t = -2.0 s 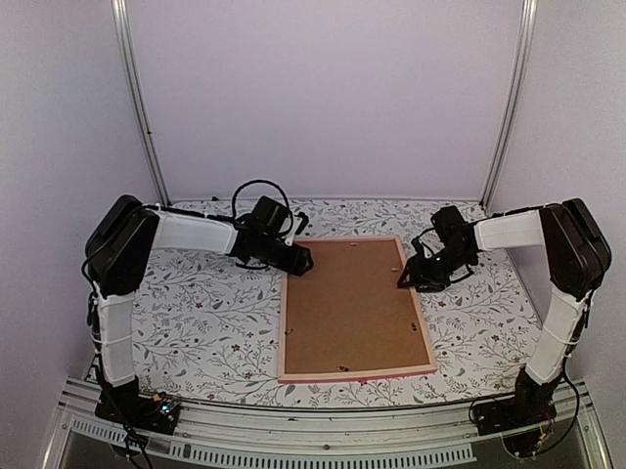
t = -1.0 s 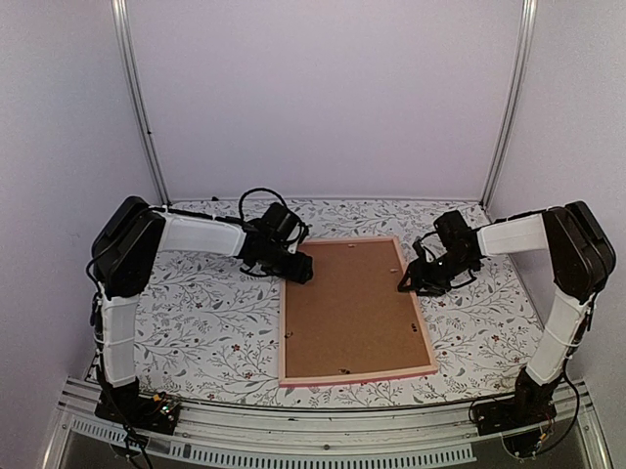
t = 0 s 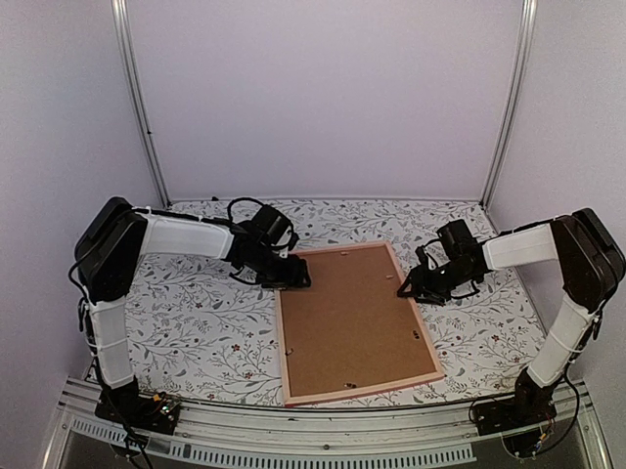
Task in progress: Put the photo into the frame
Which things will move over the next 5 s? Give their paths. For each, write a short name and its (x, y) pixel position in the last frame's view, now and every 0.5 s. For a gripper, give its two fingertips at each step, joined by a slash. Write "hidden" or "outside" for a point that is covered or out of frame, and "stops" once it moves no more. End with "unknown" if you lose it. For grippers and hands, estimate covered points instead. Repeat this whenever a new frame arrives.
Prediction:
robot's left gripper: (288, 285)/(310, 284) (279, 275)/(302, 276) (278, 283)/(301, 284) (279, 286)/(301, 287) (280, 288)/(302, 288) (283, 295)/(305, 295) (281, 298)/(303, 299) (289, 323)/(313, 328) (287, 347)/(312, 354) (289, 351)/(313, 359) (291, 359)/(316, 367)

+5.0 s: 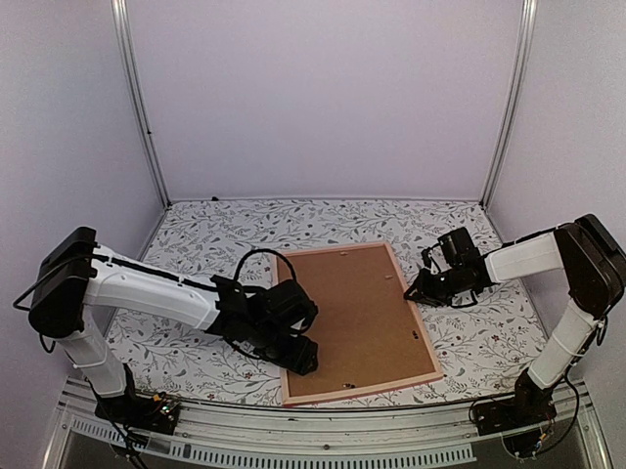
pink wooden picture frame: (350, 322) (349, 323) (349, 324) (349, 324) (346, 324) (345, 324) (344, 323) (342, 323) stops
robot's left gripper: (291, 359)/(316, 367) (278, 333)/(304, 342) (264, 301)/(288, 307) (265, 284)/(285, 287) (272, 283)/(288, 285) (274, 284)/(287, 286) (275, 284)/(284, 284) (272, 282)/(288, 282) (270, 281)/(282, 282) (271, 280)/(279, 280) (265, 278)/(282, 276)

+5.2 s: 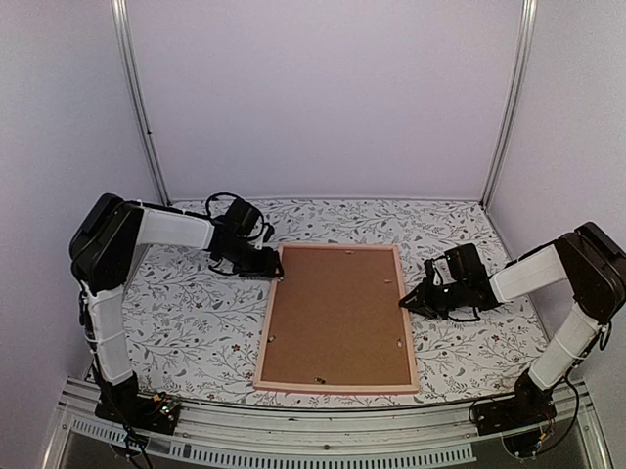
robot's left gripper: (264, 274)/(283, 274) (270, 274)/(284, 277) (269, 275)/(283, 279) (270, 276)/(284, 280) (268, 277)/(279, 281) (267, 278)/(276, 280) (262, 280)/(274, 283) (259, 280)/(272, 282) (263, 279)/(270, 280) (264, 276)/(274, 277) (263, 274)/(278, 275)

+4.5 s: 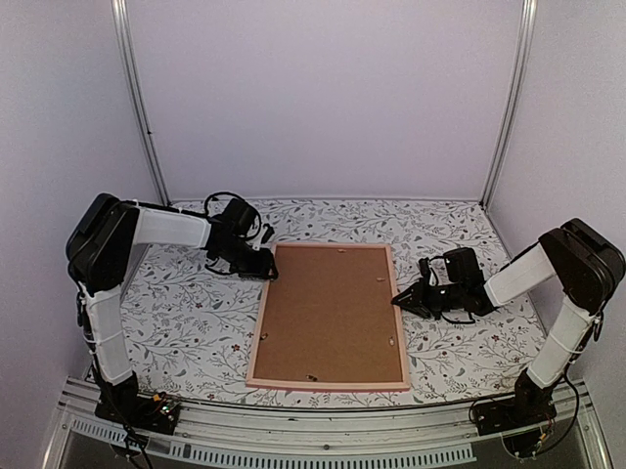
robot's left gripper: (264, 275)/(276, 276) (262, 274)/(277, 276) (263, 277)/(275, 281) (264, 277)/(272, 279) (264, 275)/(279, 277) (260, 268)/(276, 272) (260, 264)/(275, 272) (253, 267)/(267, 275) (253, 268)/(267, 276) (255, 269)/(269, 277) (259, 271)/(266, 275)

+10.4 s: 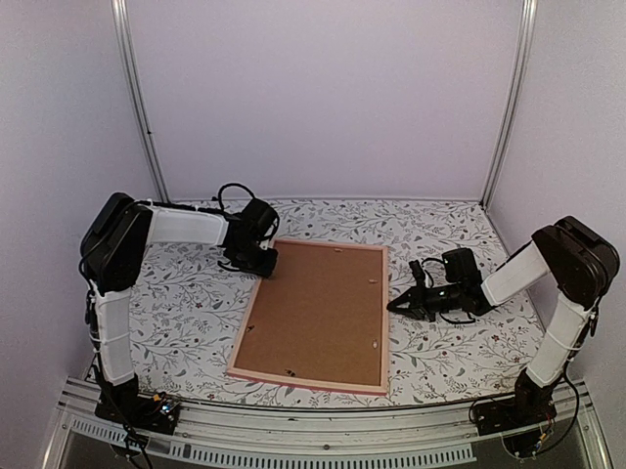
robot's left gripper: (259, 270)/(269, 273) (258, 272)/(266, 274) (260, 272)/(267, 274) (254, 273)/(267, 275) (254, 273)/(263, 273) (255, 273)/(261, 273) (255, 269)/(260, 270) (252, 269)/(257, 270) (246, 265)/(260, 265) (252, 267)/(266, 269) (254, 267)/(262, 269)

